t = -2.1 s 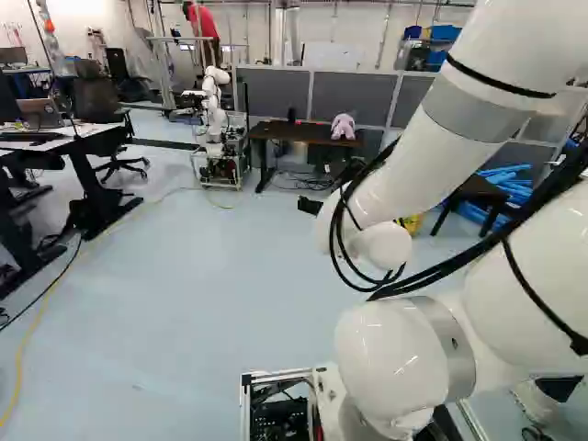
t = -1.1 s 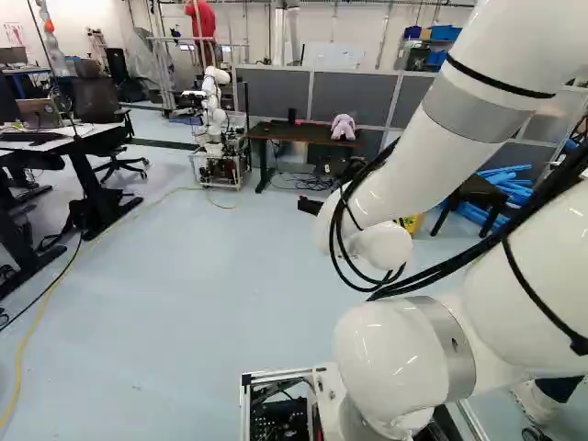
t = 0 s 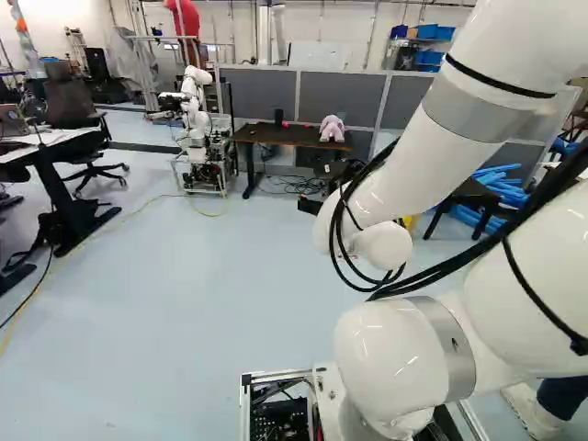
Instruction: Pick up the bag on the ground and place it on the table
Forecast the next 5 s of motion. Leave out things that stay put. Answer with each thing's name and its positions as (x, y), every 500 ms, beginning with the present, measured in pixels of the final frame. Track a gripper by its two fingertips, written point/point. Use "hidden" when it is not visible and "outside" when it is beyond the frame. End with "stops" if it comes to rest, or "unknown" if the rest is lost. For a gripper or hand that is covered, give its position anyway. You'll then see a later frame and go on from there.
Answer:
yellow and brown tote bag: (393, 221) hidden (354, 235) (338, 240) (327, 247) (320, 257) (320, 269) (320, 281) (322, 290) (324, 298) (326, 306)

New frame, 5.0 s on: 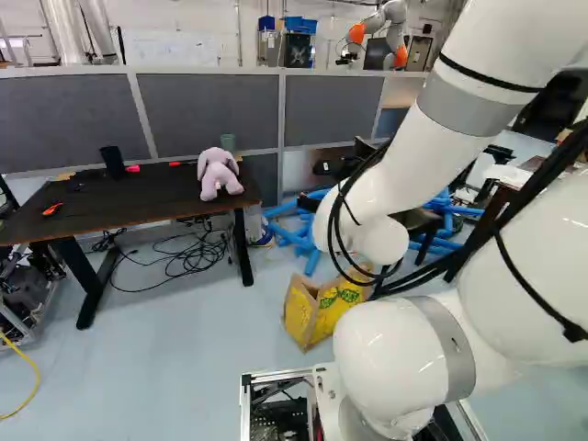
robot's right gripper: (303, 196)/(343, 194) (305, 193)/(343, 192) (312, 195)/(348, 197) (313, 200)/(348, 201) (314, 206)/(346, 208) (315, 212)/(347, 215) (318, 220)/(349, 224) (321, 227)/(351, 231) (321, 233)/(351, 238) (322, 240)/(351, 246) (322, 248)/(350, 254)

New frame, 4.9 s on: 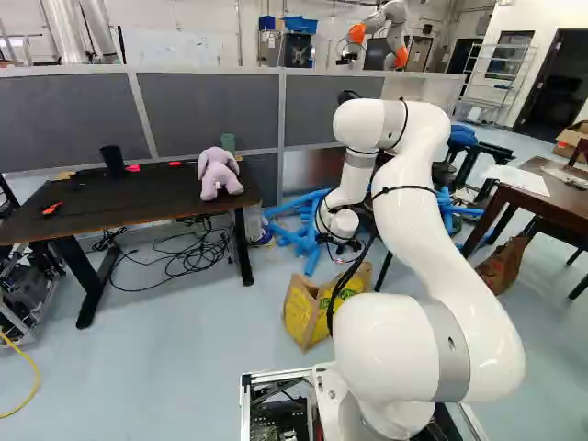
robot's right gripper: (322, 247)/(350, 253) (323, 254)/(350, 261) (323, 263)/(350, 270) (322, 269)/(347, 281) (322, 274)/(344, 292) (322, 282)/(340, 303) (322, 289)/(338, 309) (327, 298)/(331, 303) (329, 297)/(330, 298) (328, 293)/(328, 294) (326, 289)/(326, 289)

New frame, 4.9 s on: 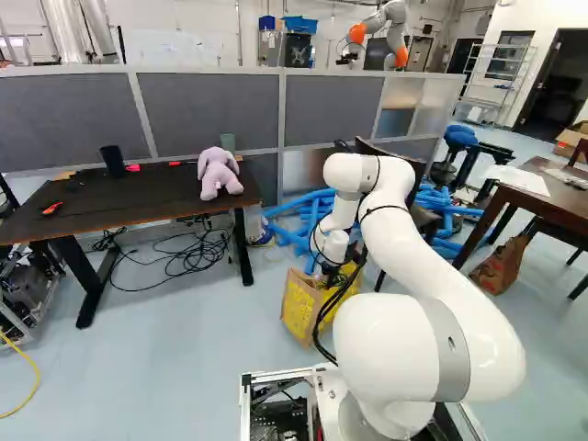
robot's right gripper: (326, 290)/(327, 290) (325, 286)/(326, 287) (326, 284)/(326, 285) (326, 283)/(327, 284) (328, 283)/(328, 284) (330, 285)/(331, 286) (332, 286)/(333, 286) (334, 284)/(335, 285) (335, 280)/(336, 280) (336, 275)/(337, 276) (337, 270)/(338, 271)

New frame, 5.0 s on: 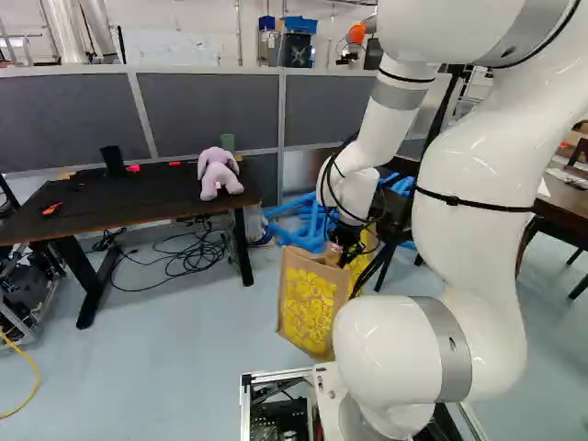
yellow and brown tote bag: (324, 294) (326, 288) (328, 280) (329, 271) (329, 262) (329, 251) (329, 241) (329, 229) (330, 222) (330, 217) (331, 213)
robot's right gripper: (337, 270)/(338, 271) (340, 263)/(341, 264) (342, 254)/(343, 255) (343, 247)/(345, 247) (344, 238)/(345, 239) (345, 228)/(346, 229) (346, 218)/(347, 219) (346, 205)/(347, 205) (347, 193)/(348, 194) stops

